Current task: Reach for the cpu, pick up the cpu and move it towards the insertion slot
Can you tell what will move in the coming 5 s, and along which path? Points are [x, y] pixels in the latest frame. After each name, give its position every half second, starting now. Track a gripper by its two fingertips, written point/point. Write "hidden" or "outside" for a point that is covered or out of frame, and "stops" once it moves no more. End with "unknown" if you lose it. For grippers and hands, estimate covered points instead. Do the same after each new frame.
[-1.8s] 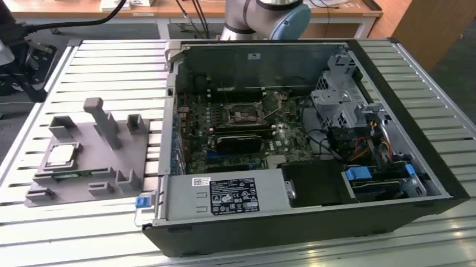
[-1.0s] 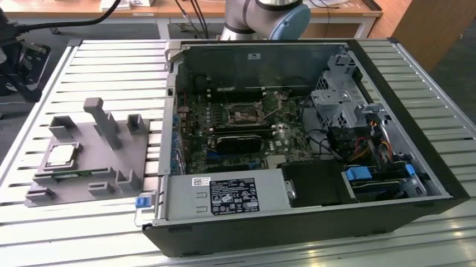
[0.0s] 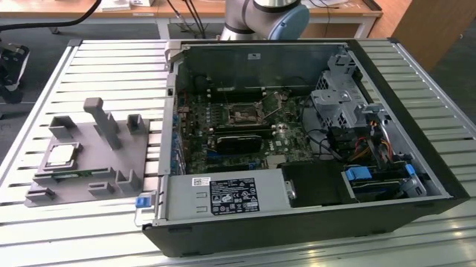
gripper: [20, 97]/[19, 97] [25, 98]/[14, 99] [33, 101]/[10, 102] [41, 104]/[7, 105] [44, 107]/[9, 109] [47, 111]/[12, 113] [51, 114]/[14, 116] [54, 117]/[17, 119] [57, 121]/[20, 123] [59, 124]/[23, 126] [61, 127]/[26, 129]

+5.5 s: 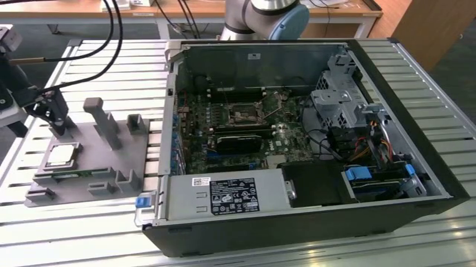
gripper: [64, 129]/[28, 131] [66, 132]/[31, 134] [68, 135]/[33, 137] [71, 138]/[34, 140] [73, 140]/[37, 143] [75, 142]/[39, 144] [77, 144]/[41, 147] [79, 147]/[43, 149] [80, 148]/[45, 151] [81, 150]/[46, 152] [80, 151]/[48, 154]

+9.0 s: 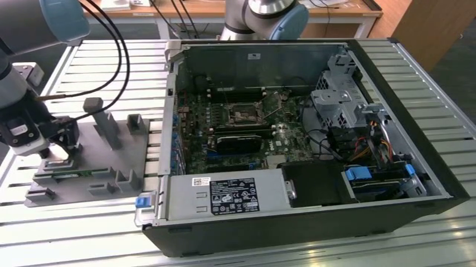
silver CPU chip: [58, 151] [56, 149] [53, 147] [51, 145] [49, 143] [47, 141] [44, 139] [42, 137] [40, 135] [38, 132] [36, 130]
gripper: [74, 151]/[51, 153] [72, 149]/[49, 151] [70, 147]/[47, 149] [69, 145]/[45, 147] [67, 143]/[43, 145] [65, 141]/[41, 143] [64, 140]/[39, 141] [62, 138]/[37, 139] [60, 136]/[35, 137] [59, 134]/[33, 135] [57, 131]/[31, 133]

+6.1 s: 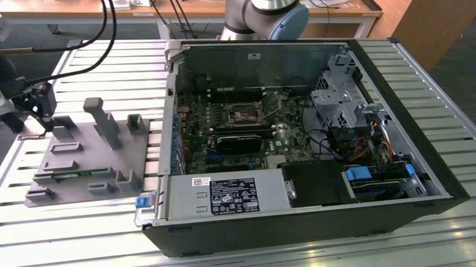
silver CPU chip: [31, 125] [28, 122] [25, 119] [21, 115] [17, 111] [13, 107] [9, 103] [4, 97] hidden hidden hidden
gripper: [51, 125]/[25, 127] [49, 122]/[22, 124] [46, 119]/[18, 120] [42, 115]/[14, 116] [39, 111]/[10, 112] [35, 106]/[6, 108] [31, 101]/[1, 102] [26, 96]/outside [21, 89]/outside [13, 79]/outside [11, 74]/outside

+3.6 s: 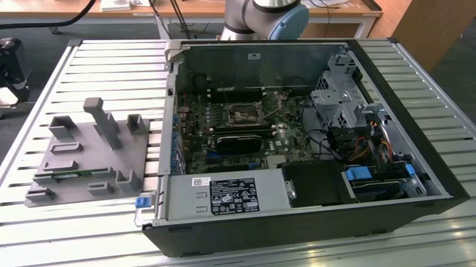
silver CPU chip: [3, 96] hidden hidden hidden [0, 76] [6, 76] [14, 76] [26, 76] [38, 76] [50, 75] [59, 75]
gripper: [25, 94]/outside [19, 87]/outside [11, 77]/outside [12, 74]/outside [18, 74]/outside [26, 74]/outside [39, 73]/[6, 74] [52, 73]/[20, 74] [63, 73]/[30, 74] [73, 73]/[41, 74] [84, 73]/[53, 74]

